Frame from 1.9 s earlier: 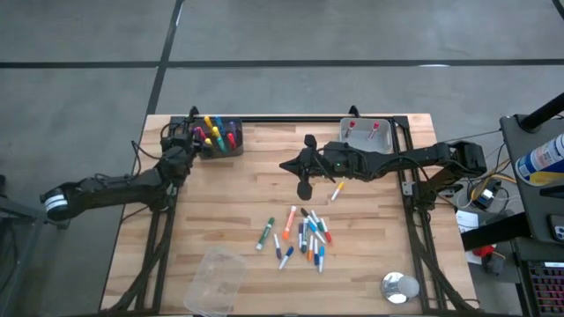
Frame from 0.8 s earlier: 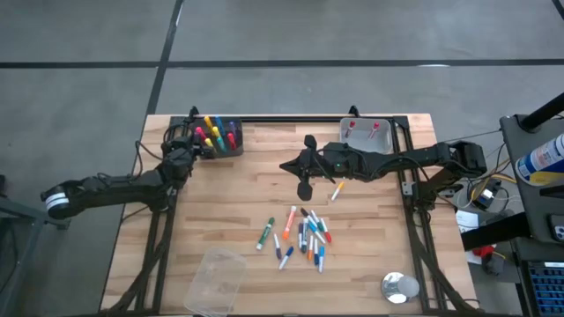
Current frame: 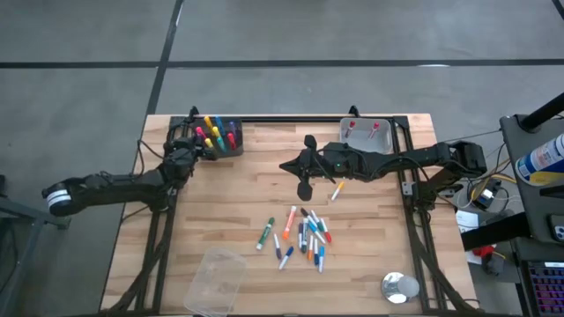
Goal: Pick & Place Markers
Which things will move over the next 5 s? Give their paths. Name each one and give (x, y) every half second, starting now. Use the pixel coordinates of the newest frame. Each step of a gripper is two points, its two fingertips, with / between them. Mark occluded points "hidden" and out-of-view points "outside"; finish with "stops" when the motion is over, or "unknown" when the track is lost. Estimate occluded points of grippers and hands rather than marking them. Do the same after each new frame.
yellow marker: (211, 128) (211, 128) (211, 128) (211, 128) (211, 128) (211, 128) (212, 128) (208, 129) (207, 133) (209, 141) (210, 144)
robot's left gripper: (198, 135)/(201, 136) (198, 135)/(202, 136) (198, 135)/(202, 136) (198, 136)/(202, 136) (199, 136)/(203, 137) (197, 137)/(204, 138) (197, 139)/(204, 140) (195, 137)/(203, 139) (193, 126)/(197, 130) (203, 156)/(198, 163) (201, 162)/(195, 171)
robot's right gripper: (279, 167)/(279, 166) (279, 167)/(279, 166) (279, 167)/(279, 166) (279, 167)/(279, 167) (279, 167)/(279, 167) (279, 167)/(279, 167) (279, 168)/(279, 168) (283, 169)/(283, 168) (284, 178)/(284, 177) (287, 203)/(287, 203) (290, 216)/(290, 216)

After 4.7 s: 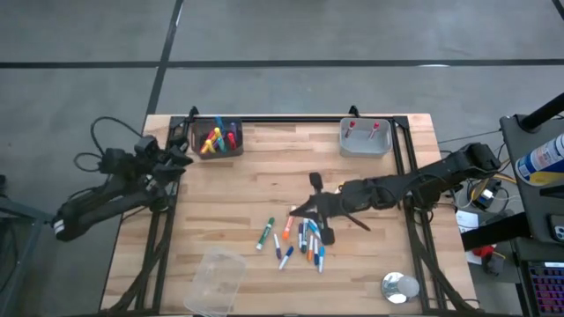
orange highlighter: (289, 223) (289, 223) (289, 223) (289, 223) (289, 223) (289, 223) (288, 222) (287, 221) (284, 218) (278, 208) (261, 195)
robot's left gripper: (205, 159)/(199, 166) (204, 162)/(198, 170) (209, 159)/(203, 166) (215, 155)/(210, 162) (216, 154)/(211, 161) (218, 155)/(213, 162) (219, 156)/(214, 162) (219, 156)/(214, 162) (218, 155)/(213, 161) (218, 148)/(214, 154) (231, 148)/(229, 154)
robot's right gripper: (290, 214)/(290, 214) (292, 217)/(292, 217) (295, 209)/(295, 208) (298, 202)/(296, 194) (290, 209)/(288, 202) (293, 216)/(289, 210) (294, 217)/(290, 212) (295, 218)/(292, 215) (294, 218)/(291, 215) (287, 211)/(285, 207) (266, 200)/(266, 196)

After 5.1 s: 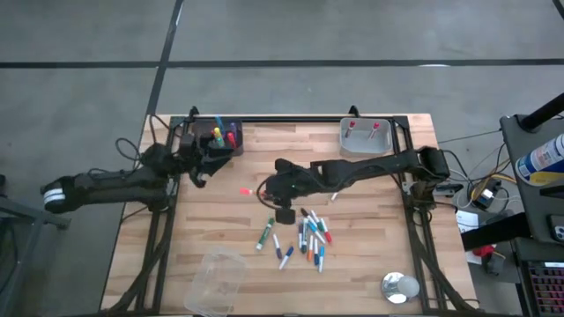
orange highlighter: (258, 193) (254, 189) (248, 182) (239, 172) (234, 168) (235, 163) (236, 158) (234, 158) (234, 158) (238, 160) (242, 161)
robot's left gripper: (233, 150)/(231, 157) (234, 155)/(232, 163) (239, 164)/(236, 172) (241, 170)/(237, 179) (243, 168)/(240, 176) (243, 172)/(240, 180) (243, 167)/(240, 175) (249, 165)/(247, 174) (247, 165)/(245, 173) (248, 168)/(247, 172) (251, 172)/(250, 176)
robot's right gripper: (265, 199)/(265, 195) (261, 192)/(261, 188) (253, 189)/(253, 185) (242, 179)/(243, 175) (238, 173)/(239, 169) (239, 166)/(240, 162) (239, 169)/(239, 165) (238, 169)/(239, 164) (238, 169)/(239, 165) (239, 171)/(240, 166) (244, 167)/(246, 159)

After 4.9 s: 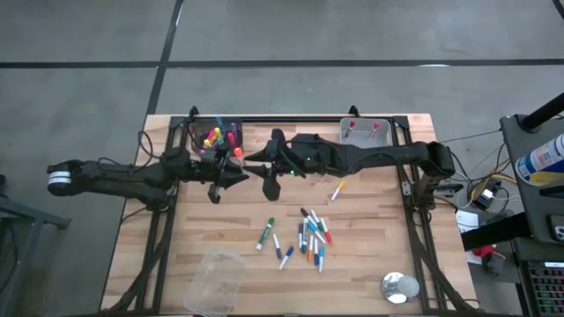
orange highlighter: (241, 161) (244, 162) (244, 160) (244, 160) (245, 160) (247, 159) (265, 155) (304, 151) (338, 144) (352, 140) (358, 138)
robot's right gripper: (243, 167)/(245, 160) (244, 157)/(247, 147) (244, 155)/(247, 145) (239, 154)/(242, 145) (240, 154)/(241, 148) (241, 152)/(242, 149) (258, 148)/(259, 145) (300, 145)/(302, 142) (340, 137)/(343, 135) (353, 131)/(356, 131) (359, 128)/(362, 128)

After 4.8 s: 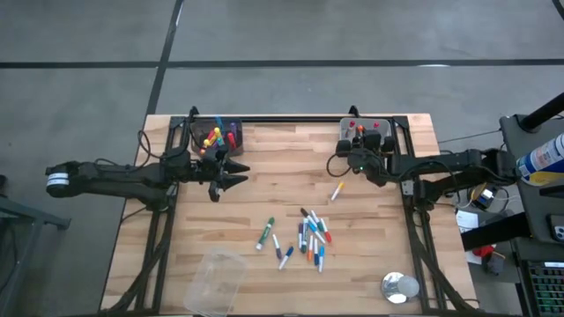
robot's right gripper: (357, 129)/(360, 128) (358, 128)/(361, 128) (359, 129)/(362, 129) (356, 130)/(359, 130) (353, 133)/(356, 133) (347, 135)/(350, 135) (345, 135)/(349, 135) (344, 136)/(350, 135) (344, 133)/(352, 132) (344, 128)/(353, 127) (314, 150)/(320, 144)

